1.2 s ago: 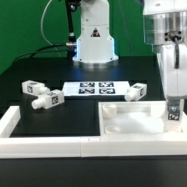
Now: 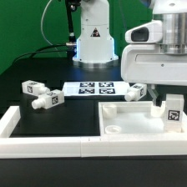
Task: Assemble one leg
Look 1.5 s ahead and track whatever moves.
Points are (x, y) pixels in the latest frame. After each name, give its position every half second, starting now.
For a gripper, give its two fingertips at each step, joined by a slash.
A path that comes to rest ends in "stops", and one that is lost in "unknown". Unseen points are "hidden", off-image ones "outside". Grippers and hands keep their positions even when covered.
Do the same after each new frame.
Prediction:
gripper: (159, 106)/outside (168, 106)/(183, 108) (172, 105)/(180, 110) (176, 106)/(176, 111)

